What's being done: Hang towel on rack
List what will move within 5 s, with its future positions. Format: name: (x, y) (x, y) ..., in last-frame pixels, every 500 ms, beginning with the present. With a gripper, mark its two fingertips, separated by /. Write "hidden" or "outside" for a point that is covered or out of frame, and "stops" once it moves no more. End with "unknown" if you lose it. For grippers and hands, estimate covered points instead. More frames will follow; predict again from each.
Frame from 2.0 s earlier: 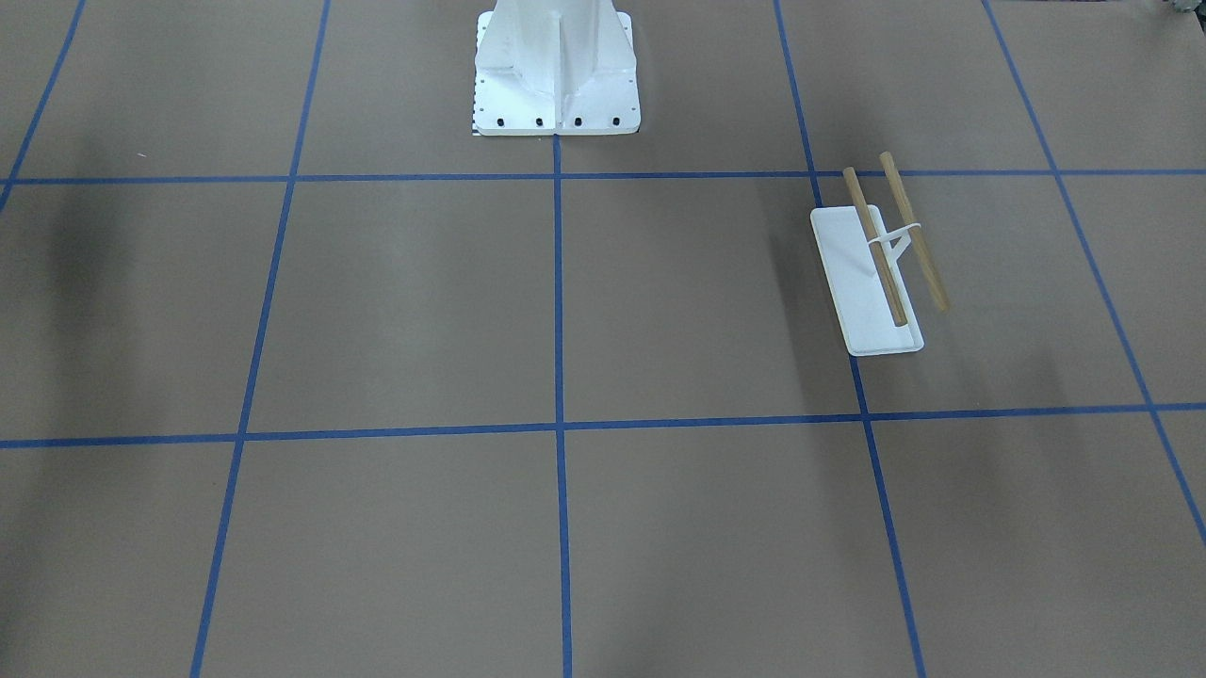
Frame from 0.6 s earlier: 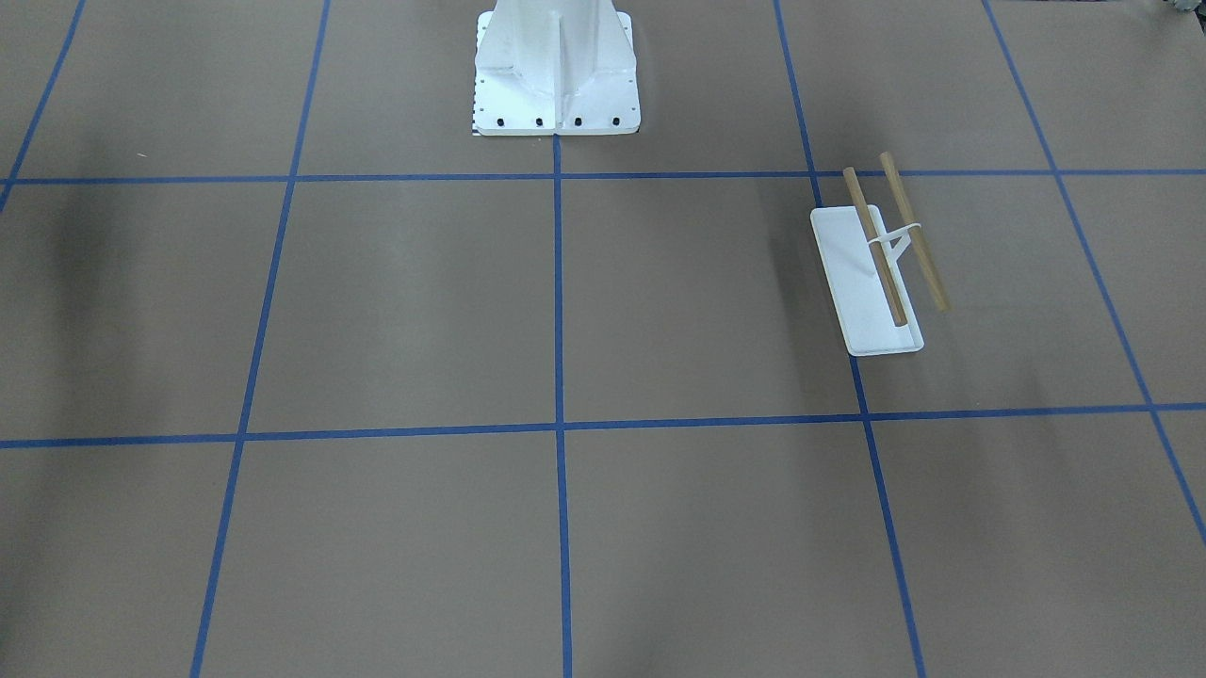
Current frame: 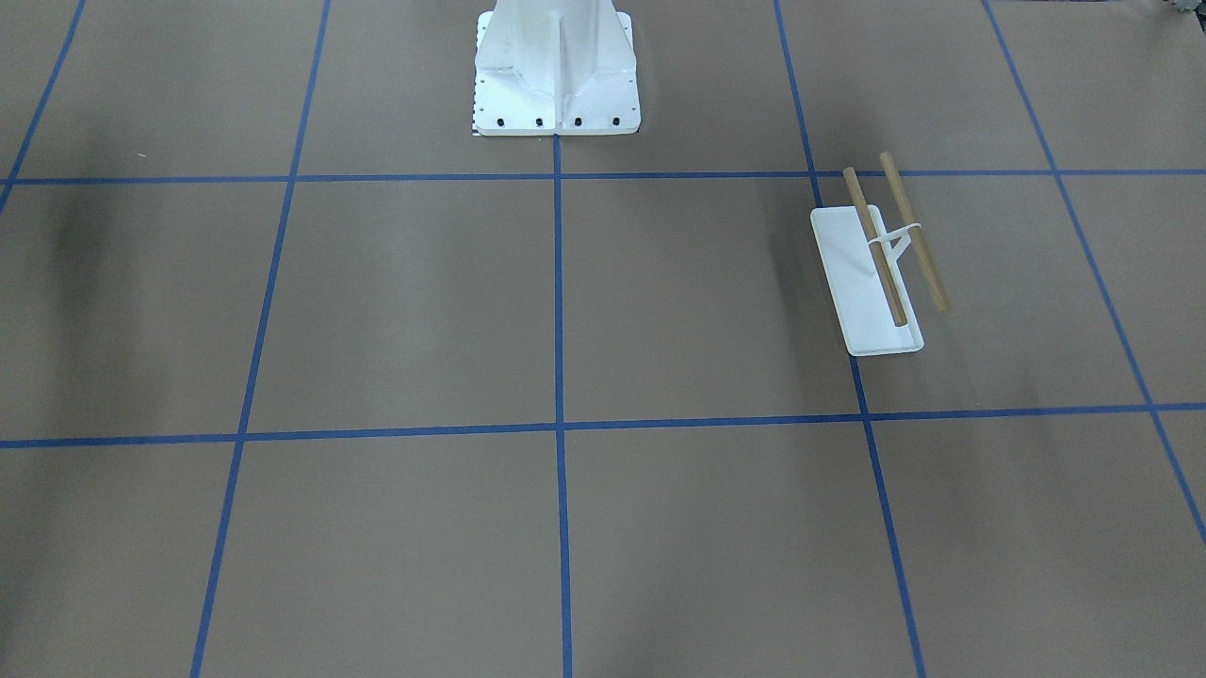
blue and grey towel: hidden hidden hidden hidden hidden hidden hidden hidden hidden (181, 304) (309, 273)
robot's left gripper: outside outside outside outside outside outside outside outside outside (1118, 248)/(1086, 260) (1014, 259)/(983, 276)
robot's right gripper: outside outside outside outside outside outside outside outside outside (79, 246)/(77, 245) (224, 203)/(223, 202)

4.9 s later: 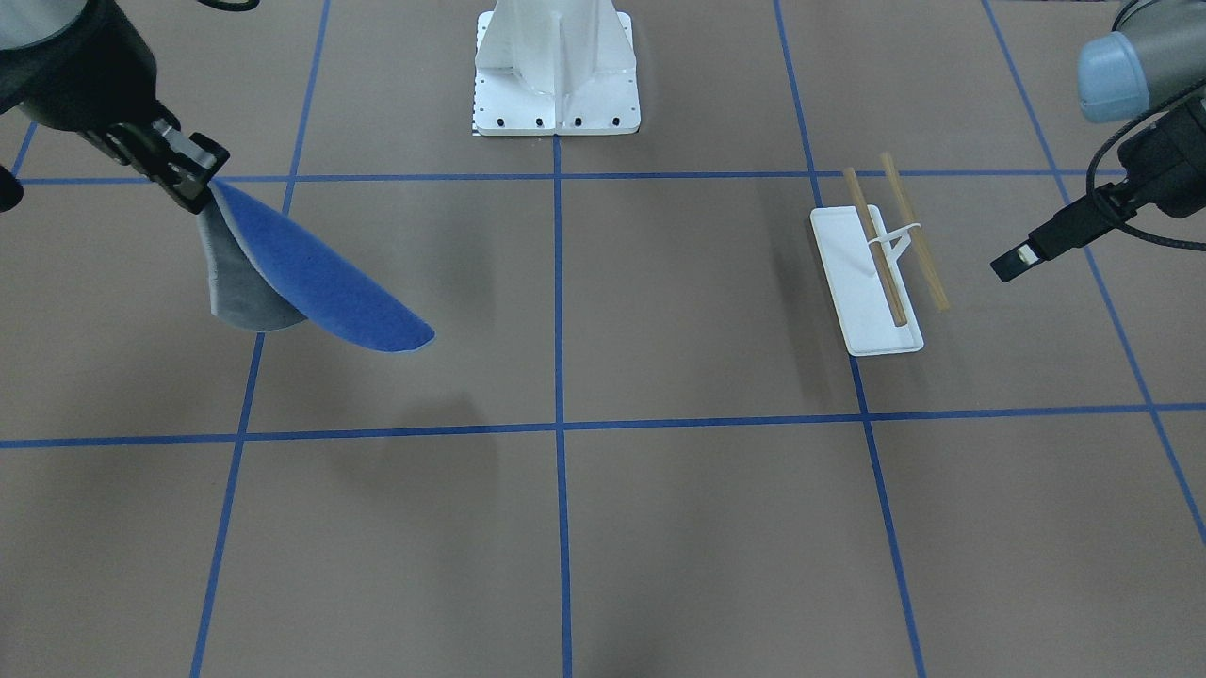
blue and grey towel: (294, 279) (359, 253) (424, 226) (483, 202) (499, 187) (511, 177) (517, 172) (523, 167) (528, 168) (535, 180) (605, 231)
robot's left gripper: (1029, 259)/(998, 275) (888, 247)/(861, 283) (702, 232)/(682, 285) (634, 220)/(617, 273) (607, 215)/(591, 267) (601, 225)/(587, 276) (588, 230)/(575, 272) (586, 227)/(572, 269) (577, 250)/(577, 251) (579, 249)/(579, 251) (630, 269)/(629, 269)
robot's right gripper: (192, 210)/(191, 209) (328, 191)/(327, 190) (401, 147)/(400, 147) (447, 113)/(446, 113) (471, 97)/(470, 96) (486, 84)/(484, 84) (497, 70)/(496, 70) (500, 67)/(499, 67) (501, 65)/(499, 65) (522, 75)/(472, 64) (500, 95)/(401, 72)

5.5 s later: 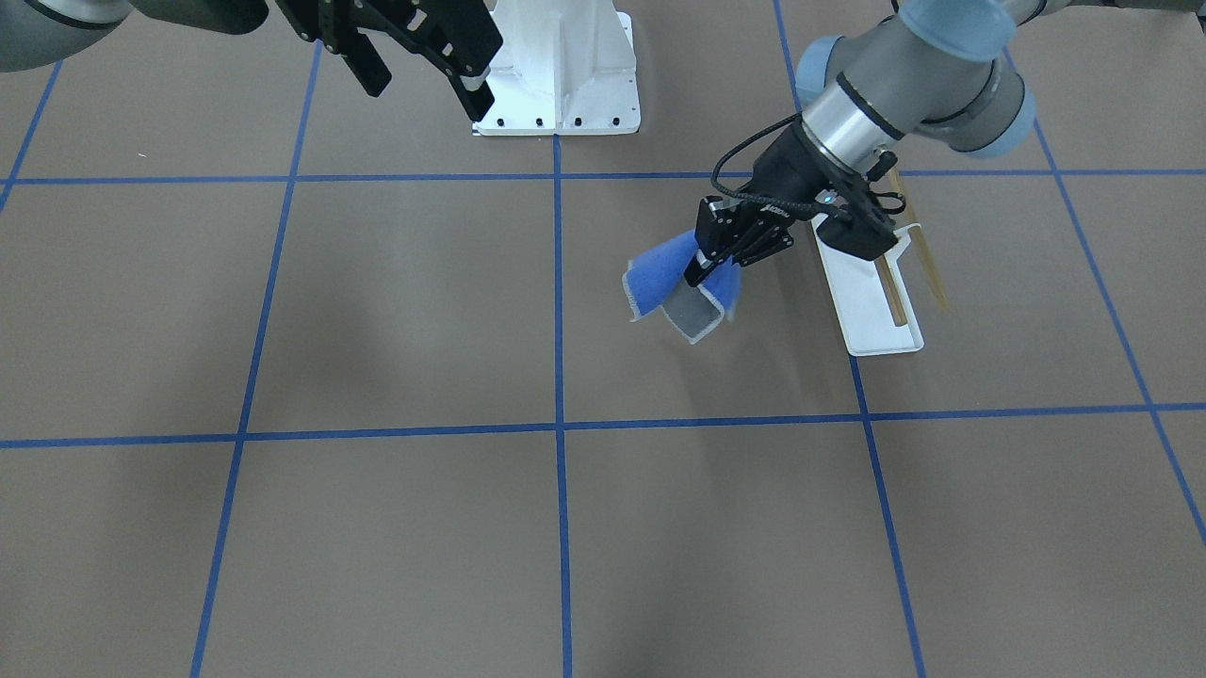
blue and grey towel: (682, 286) (726, 287) (771, 288) (805, 265) (843, 241) (867, 230) (881, 222) (894, 214) stops
robot's left gripper: (691, 284)/(690, 284) (754, 288)/(752, 287) (778, 292)/(777, 291) (820, 267)/(819, 267) (855, 240)/(854, 239) (905, 224)/(905, 224) (926, 222)/(925, 221) (932, 225)/(931, 224) (939, 227)/(938, 226) (942, 229)/(941, 227) (963, 238)/(949, 219)
robot's right gripper: (470, 118)/(377, 97) (458, 133)/(367, 114) (438, 150)/(350, 132) (426, 156)/(340, 138) (419, 153)/(334, 136) stops

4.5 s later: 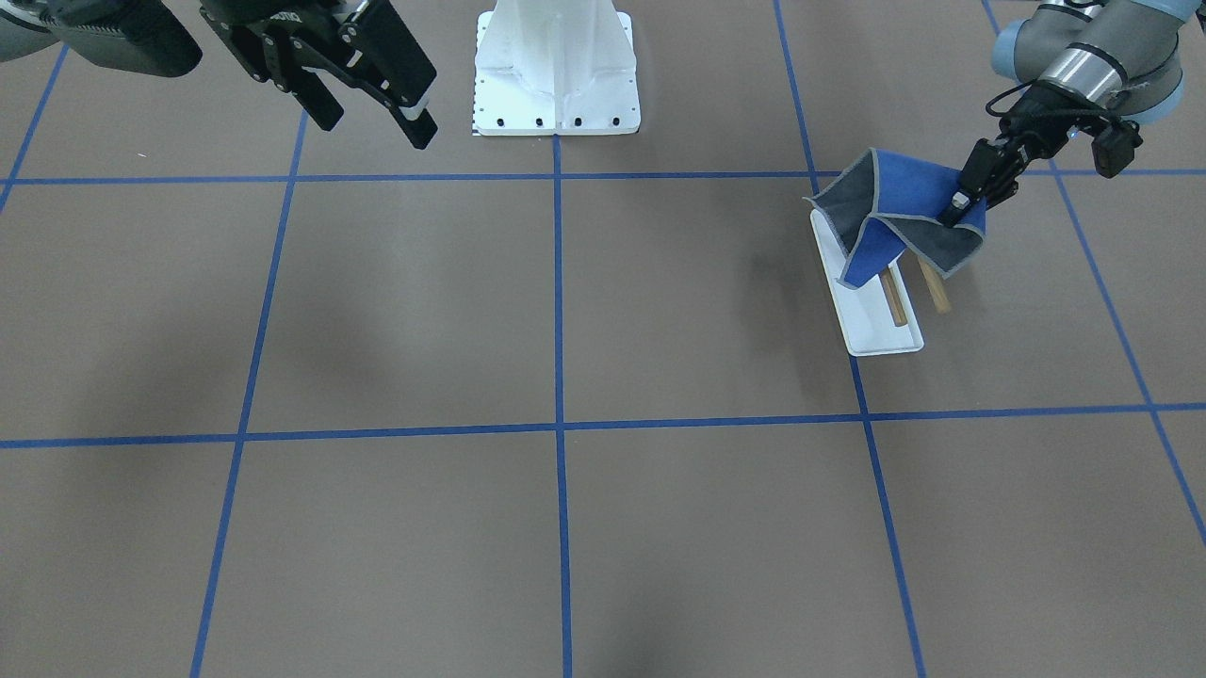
robot's left gripper: (941, 228)/(941, 227) (961, 237)/(948, 220) (1011, 242)/(997, 223) (1151, 275)/(1124, 266) outside outside outside outside outside outside outside
robot's right gripper: (416, 146)/(331, 130) (416, 146)/(331, 131) (409, 145)/(324, 130) (284, 180)/(198, 169) (102, 221)/(7, 218) outside outside outside outside outside outside

